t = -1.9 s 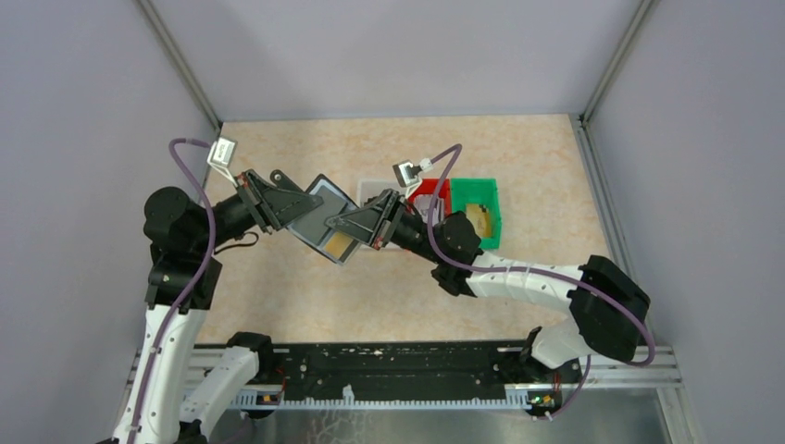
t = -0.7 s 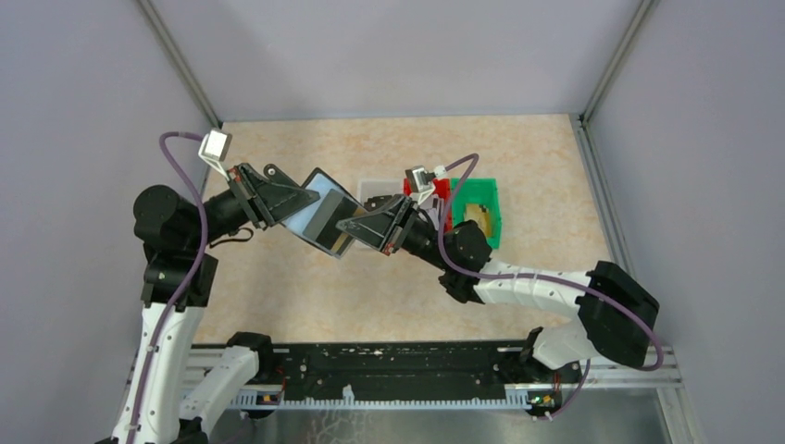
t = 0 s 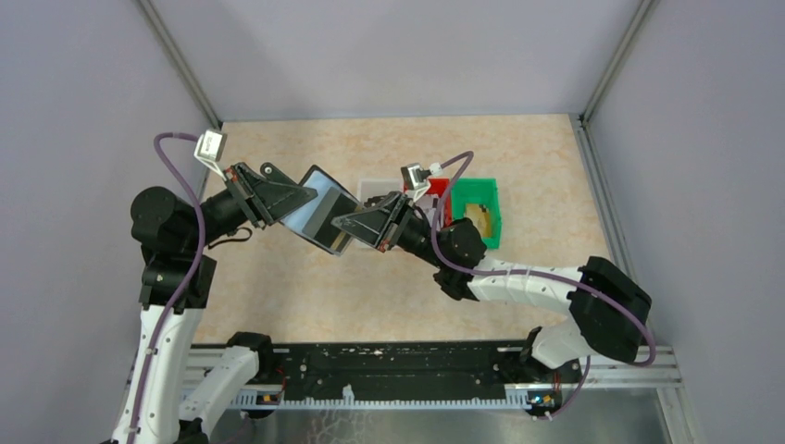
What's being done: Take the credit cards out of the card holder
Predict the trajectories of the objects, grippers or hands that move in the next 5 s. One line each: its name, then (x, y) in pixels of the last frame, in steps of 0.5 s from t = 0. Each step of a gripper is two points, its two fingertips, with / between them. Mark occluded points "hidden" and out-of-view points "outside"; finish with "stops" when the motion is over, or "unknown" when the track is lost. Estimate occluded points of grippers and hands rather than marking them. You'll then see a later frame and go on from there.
black card holder with blue sleeves: (320, 210) (319, 202) (319, 201) (325, 220) (323, 228) (323, 233) (324, 236) (325, 244) (327, 254) (331, 235) (327, 211)
black credit card: (330, 217) (352, 222) (387, 188) (378, 212) (376, 214) (375, 215) (374, 216) hidden hidden hidden (374, 216)
gold credit card with dark stripe: (340, 227) (339, 216) (337, 215) (341, 234) (339, 242) (339, 246) (340, 250) (339, 258) (339, 270) (342, 255) (330, 237)
robot's left gripper: (315, 191)/(315, 191) (314, 185)/(314, 185) (313, 186)/(314, 187) (315, 206)/(315, 206) (313, 215)/(313, 215) (313, 218)/(313, 219) (314, 222)/(314, 222) (320, 230)/(320, 230) (321, 240)/(321, 240) (320, 219)/(320, 252) (319, 219)/(321, 246)
robot's right gripper: (332, 220)/(332, 220) (355, 223)/(355, 223) (390, 188)/(390, 188) (377, 208)/(377, 208) (375, 213)/(375, 213) (371, 211)/(373, 211) (370, 190)/(389, 188) (364, 179)/(381, 152) (338, 259)/(337, 230) (323, 244)/(323, 244) (336, 207)/(336, 207)

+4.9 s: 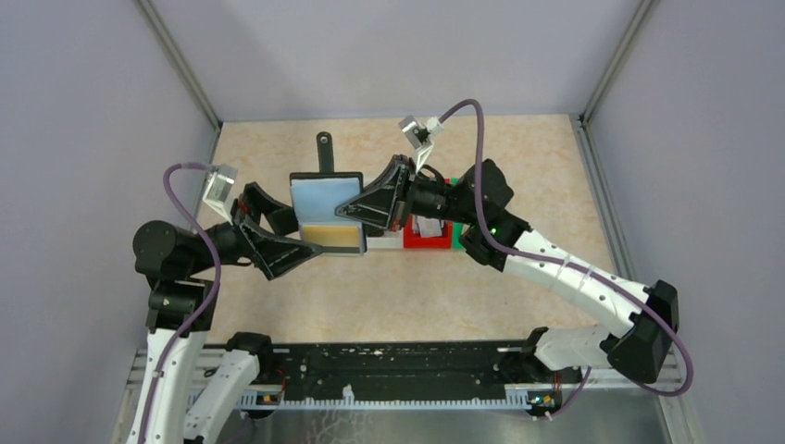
black card holder with blue sleeves: (328, 213) (324, 198) (326, 205) (328, 214) (328, 215) (328, 212) (328, 210) (330, 213) (333, 218) stops
gold credit card with dark stripe: (331, 239) (321, 225) (322, 230) (323, 240) (320, 239) stops
robot's left gripper: (319, 218)/(321, 246) (319, 227)/(318, 249) (322, 233)/(322, 239) (323, 243)/(322, 250) (323, 240)/(322, 253) (320, 232)/(317, 254) stops
robot's right gripper: (335, 209)/(335, 209) (330, 195)/(330, 195) (332, 201)/(331, 195) (334, 206)/(333, 200) (333, 206)/(333, 206) (338, 198)/(338, 198) (340, 202)/(340, 202) (350, 207)/(348, 199) (355, 207)/(355, 198) (352, 208)/(352, 208) (354, 207)/(354, 207)

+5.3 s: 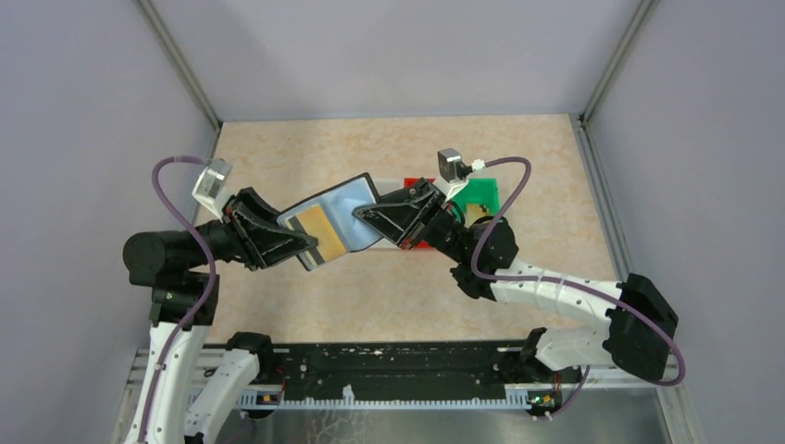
gold credit card with dark stripe: (316, 235) (322, 229) (327, 222) (328, 227) (329, 231) (330, 233) (330, 232) (328, 230) (327, 229) (329, 232) (333, 235)
robot's left gripper: (318, 231)/(317, 240) (319, 220)/(320, 226) (326, 219)/(329, 223) (327, 228)/(329, 232) stops
robot's right gripper: (354, 208)/(354, 208) (380, 196)/(384, 184) (362, 194)/(373, 178) (342, 237)/(346, 229) (338, 241)/(340, 235) (342, 247)/(345, 241) (344, 237)/(347, 230) (340, 233)/(341, 229) (335, 227)/(335, 227) (341, 233)/(341, 233) (344, 237)/(344, 237)

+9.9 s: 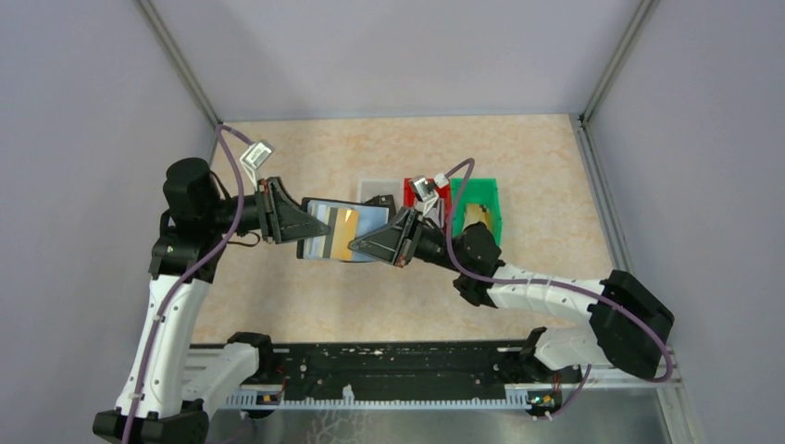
black card holder with blue sleeves: (343, 229) (341, 228) (342, 229) (343, 229) (343, 229) (343, 230) (342, 232) (342, 238) (342, 246) stops
gold credit card with dark stripe: (341, 233) (341, 232) (371, 229) (444, 195) (472, 214) (478, 219) stops
robot's left gripper: (329, 228)/(329, 230) (329, 226)/(329, 229) (329, 227)/(329, 229) (329, 227)/(329, 230) (329, 226)/(329, 229) (329, 229)/(329, 232) (328, 229)/(328, 233) (328, 231)/(327, 235) (327, 242)/(326, 246) stops
robot's right gripper: (349, 244)/(349, 244) (345, 243)/(344, 241) (374, 237)/(374, 237) (453, 198)/(453, 198) (474, 218)/(474, 218) (471, 216)/(471, 216) (474, 210)/(482, 211) (431, 165)/(455, 160) (359, 232)/(364, 205) (356, 239)/(356, 238) (355, 234)/(355, 234)

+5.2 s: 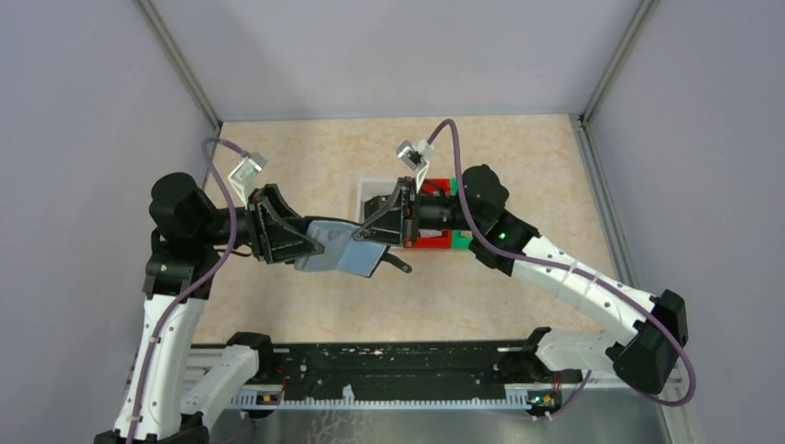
robot's right gripper: (353, 235)/(353, 235) (353, 234)/(353, 234) (354, 246)/(355, 233) (358, 248)/(357, 229) (340, 248)/(339, 239) (342, 249)/(342, 248) (344, 250)/(344, 250) (344, 247)/(344, 246) (339, 247)/(339, 246) (328, 247)/(328, 247) (340, 261)/(336, 246)

